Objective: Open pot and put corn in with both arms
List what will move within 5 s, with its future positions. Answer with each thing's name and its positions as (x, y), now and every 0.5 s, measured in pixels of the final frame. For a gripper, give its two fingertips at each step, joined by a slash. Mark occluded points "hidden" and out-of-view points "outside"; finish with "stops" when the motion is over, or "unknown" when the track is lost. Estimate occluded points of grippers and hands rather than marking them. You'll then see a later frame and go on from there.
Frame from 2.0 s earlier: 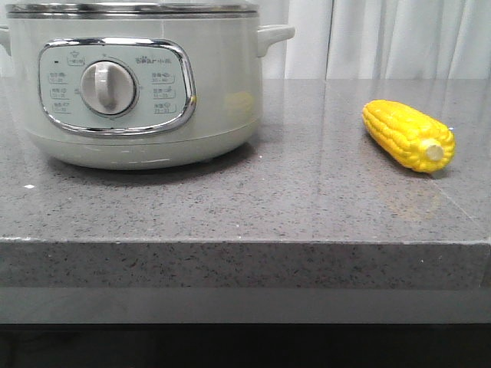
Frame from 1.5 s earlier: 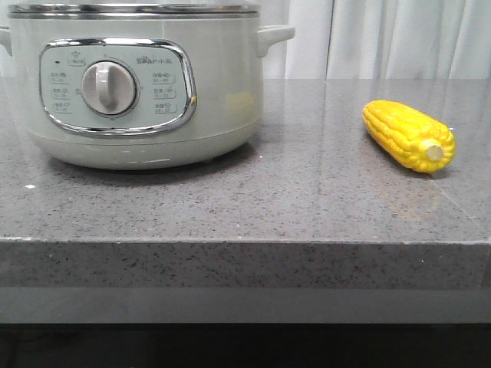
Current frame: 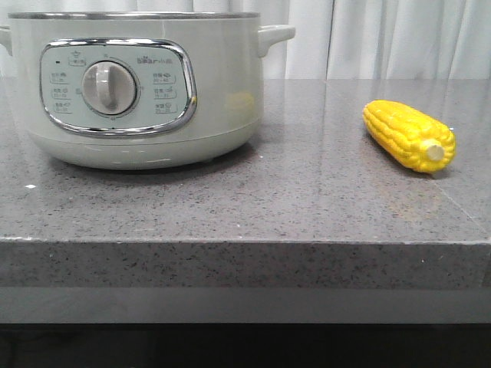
yellow corn cob: (407, 136) (407, 136) (407, 136) (407, 136) (408, 132) (409, 120) hidden hidden hidden hidden hidden
robot's right gripper: outside outside outside (447, 49)/outside (393, 118)/(436, 125) (396, 77)/(428, 83) outside (161, 6)/(194, 16) (158, 12)/(199, 24) outside/(208, 4) outside

